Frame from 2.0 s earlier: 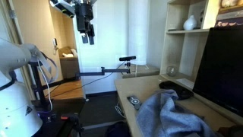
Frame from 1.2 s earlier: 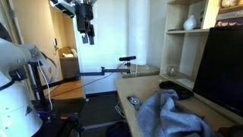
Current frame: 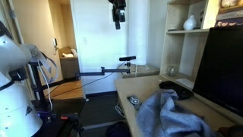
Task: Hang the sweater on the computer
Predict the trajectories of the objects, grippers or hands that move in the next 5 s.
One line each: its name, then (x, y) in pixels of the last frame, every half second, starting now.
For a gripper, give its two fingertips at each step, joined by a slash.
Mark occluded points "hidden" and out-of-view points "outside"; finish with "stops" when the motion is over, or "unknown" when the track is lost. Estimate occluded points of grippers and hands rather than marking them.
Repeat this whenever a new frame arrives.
gripper: (123, 22)/(119, 29) (131, 30)/(125, 36) (132, 32)/(125, 38) (152, 49)/(138, 54) (164, 60)/(146, 63) (167, 61)/(150, 63) (167, 63)/(151, 65) (167, 63)/(150, 65) (167, 64)/(150, 65) (169, 73)/(154, 74) (172, 80)/(157, 80)

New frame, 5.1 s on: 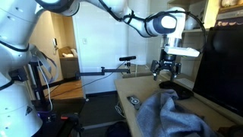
gripper: (171, 82)/(156, 81) (171, 85)/(156, 83) (171, 85)/(156, 83) (171, 85)/(156, 83) (175, 85)/(160, 84) (175, 86)/(160, 85) (175, 86)/(160, 85) (174, 88)/(159, 87) (173, 96)/(158, 94) (172, 102)/(157, 100) (172, 102)/(157, 100)

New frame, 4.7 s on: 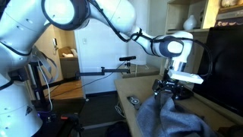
grey knit sweater: (172, 119) (172, 119) (172, 119) (172, 119) (172, 119) (172, 117) (173, 115) (172, 114) (171, 113) stops
gripper: (172, 102)/(157, 100) (172, 102)/(157, 100) (171, 103)/(157, 101) (166, 104)/(160, 103) (164, 103)/(163, 103) (167, 95)/(166, 95) (169, 81)/(168, 81) (170, 75)/(169, 76) (171, 61)/(170, 61) (168, 46)/(168, 46) (167, 46)/(166, 46)

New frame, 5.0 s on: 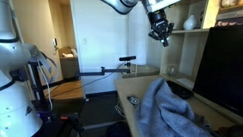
gripper: (167, 46)/(166, 46) (167, 46)/(166, 46) (167, 48)/(166, 49) (164, 59)/(163, 59) (164, 62)/(158, 64) (165, 60)/(154, 64) (164, 61)/(154, 65) (167, 66)/(157, 69) (168, 65)/(157, 68) (166, 68)/(155, 71) (164, 74)/(154, 76)

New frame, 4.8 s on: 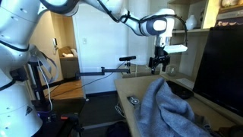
gripper: (163, 72)/(154, 74) (166, 76)/(156, 79) (169, 79)/(159, 81) (170, 80)/(160, 83) (170, 80)/(160, 82) (167, 85)/(158, 87) (165, 93)/(155, 94) (166, 94)/(156, 95) stops

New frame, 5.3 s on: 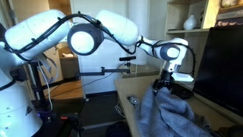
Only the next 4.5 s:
grey knit sweater: (169, 115) (169, 115) (169, 115) (170, 114) (172, 110) (174, 107) (176, 103) (175, 99) (172, 95) (171, 93)
gripper: (165, 95)/(156, 96) (163, 97)/(158, 97) (161, 97)/(160, 97) (164, 90)/(163, 90) (172, 73)/(171, 73) (177, 65)/(177, 65) (178, 58)/(178, 58) (176, 51)/(175, 51) (173, 43)/(172, 44) (171, 40)/(171, 41)

